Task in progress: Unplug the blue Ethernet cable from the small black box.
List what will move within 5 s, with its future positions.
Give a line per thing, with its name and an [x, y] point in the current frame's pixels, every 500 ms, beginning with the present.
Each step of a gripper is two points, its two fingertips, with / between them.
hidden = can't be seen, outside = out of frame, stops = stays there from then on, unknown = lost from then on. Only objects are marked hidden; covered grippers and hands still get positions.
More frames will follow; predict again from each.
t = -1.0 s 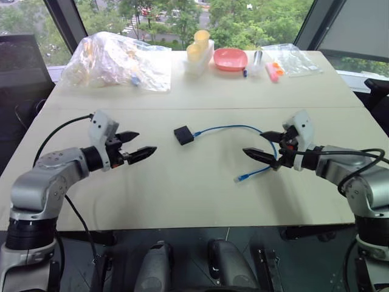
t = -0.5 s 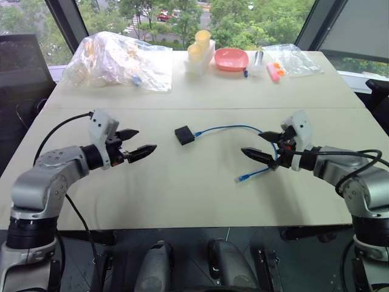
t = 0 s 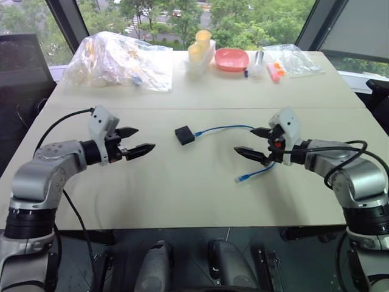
small black box: [184, 135] [178, 136] [177, 135] [180, 125] [183, 95] [182, 83] [181, 87] [180, 89] [179, 92] [170, 85] [169, 88]
blue Ethernet cable: [244, 145] [239, 144] [239, 144] [241, 142] [241, 130] [238, 126] [238, 128] [238, 128] [237, 128] [235, 122] [234, 123]
left gripper: [139, 130]/[156, 145] [141, 133]/[151, 154] [126, 139]/[143, 156] [119, 130]/[139, 145] [140, 106]/[154, 116] [177, 94]/[185, 101] [181, 90]/[186, 96] [182, 88]/[185, 92] [182, 88]/[184, 92] [175, 83]/[176, 82] [175, 86]/[176, 84]
right gripper: [250, 131]/[233, 148] [215, 126]/[204, 143] [194, 133]/[190, 141] [193, 130]/[192, 134] [198, 101]/[197, 104] [200, 86]/[199, 91] [199, 90]/[198, 95] [198, 92]/[197, 97] [205, 94]/[198, 119] [185, 96]/[181, 101] [186, 93]/[184, 90]

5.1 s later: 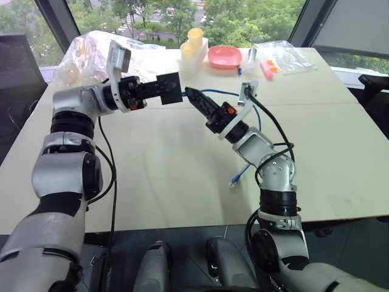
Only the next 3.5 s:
small black box: [170, 89] [170, 90] [170, 90] [170, 87] [166, 76] [150, 72] [168, 96] [185, 120]
blue Ethernet cable: [234, 124] [234, 125] [234, 125] [247, 126] [251, 124] [277, 125] [277, 131] [278, 137]
left gripper: [175, 86]/[176, 85] [176, 88]/[177, 86] [176, 88]/[177, 86] [176, 84]/[177, 82] [171, 73]/[173, 71] [155, 68]/[156, 66] [172, 92]/[175, 94] [188, 115]/[193, 122]
right gripper: [187, 92]/[185, 88] [185, 94]/[184, 91] [184, 95]/[183, 93] [185, 92]/[184, 90] [205, 85]/[204, 83] [241, 91]/[239, 88] [237, 117]/[236, 114] [234, 143]/[232, 140]

